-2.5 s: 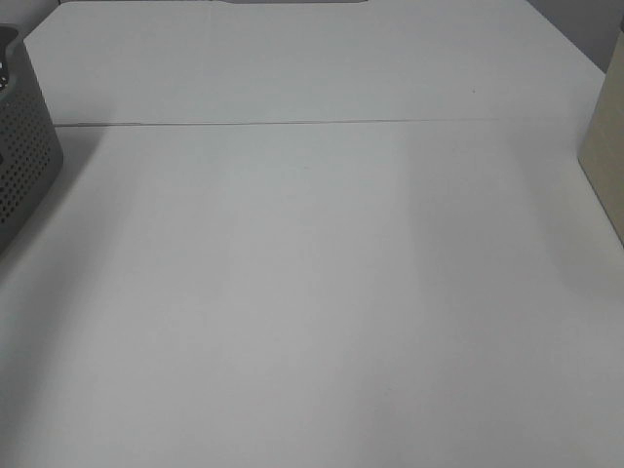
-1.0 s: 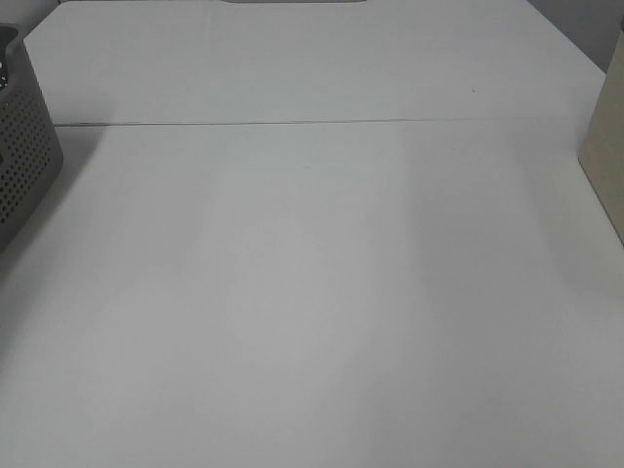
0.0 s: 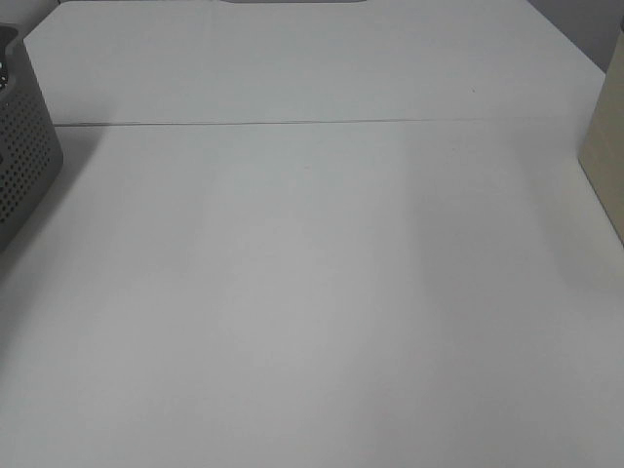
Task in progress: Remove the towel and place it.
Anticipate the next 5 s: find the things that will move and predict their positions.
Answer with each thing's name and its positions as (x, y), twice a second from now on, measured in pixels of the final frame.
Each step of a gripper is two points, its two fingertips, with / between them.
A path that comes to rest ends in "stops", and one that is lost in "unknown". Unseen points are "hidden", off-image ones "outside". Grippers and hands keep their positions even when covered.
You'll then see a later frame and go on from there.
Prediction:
dark navy towel: hidden hidden hidden (52, 67) (94, 80) (136, 93) (158, 99) (160, 97) (163, 96) (170, 50) (398, 132)
right gripper: outside outside outside outside outside (303, 201)/(347, 156) (298, 189)/(332, 150) (287, 166)/(304, 137) (276, 143)/(276, 125) outside outside

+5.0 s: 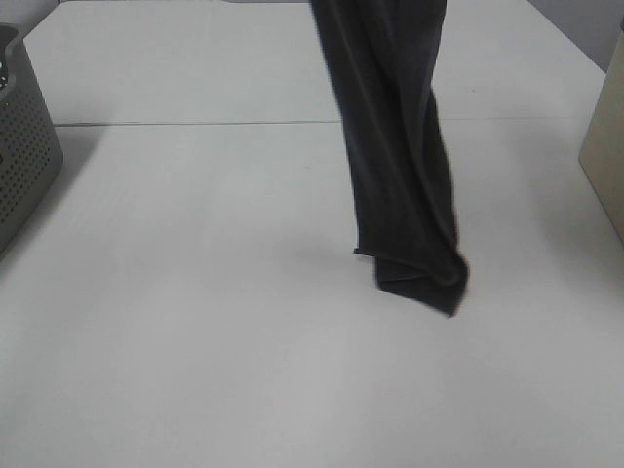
dark navy towel: (398, 132) (336, 87) (314, 70) (261, 90) (272, 89) (295, 83) (319, 77) (306, 73) (314, 69) (313, 138) (310, 218)

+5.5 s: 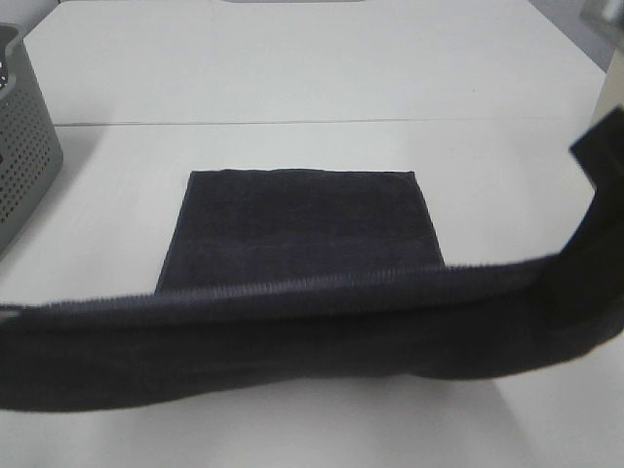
dark navy towel: (307, 304) (301, 332) stops
left gripper: outside outside outside outside outside outside (150, 263)/(215, 271) (152, 165)/(208, 157) (159, 180)/(208, 170) (164, 190)/(210, 178) (166, 190)/(212, 178)
right gripper: (542, 281)/(551, 292) outside outside outside outside outside (454, 293)/(514, 309) (437, 158)/(481, 174) (409, 161)/(446, 174) (398, 164)/(430, 175) (415, 166)/(448, 179)

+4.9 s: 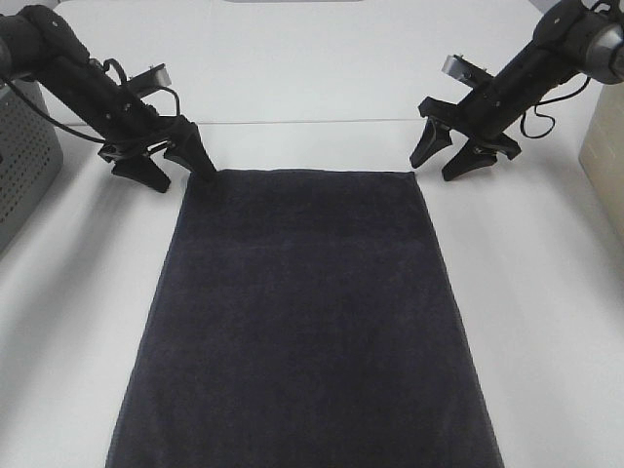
dark navy towel: (304, 334) (304, 334) (304, 334) (304, 334) (303, 325) (300, 307) (300, 298) (299, 303) (299, 311) stops
left gripper: (166, 190)/(212, 178) (175, 191)/(220, 182) (204, 195)/(246, 188) (224, 196)/(247, 192) (232, 170)/(237, 168) (237, 115)/(242, 112) (244, 91)/(250, 86) (246, 98)/(252, 92) (243, 115)/(252, 108) (228, 113)/(244, 101) (222, 92)/(229, 90)
right gripper: (414, 166)/(447, 178) (408, 163)/(447, 181) (391, 176)/(422, 188) (393, 189)/(408, 192) (401, 168)/(406, 169) (397, 113)/(402, 114) (394, 87)/(399, 91) (390, 98)/(395, 102) (386, 112)/(397, 116) (375, 111)/(423, 114) (390, 93)/(444, 93)

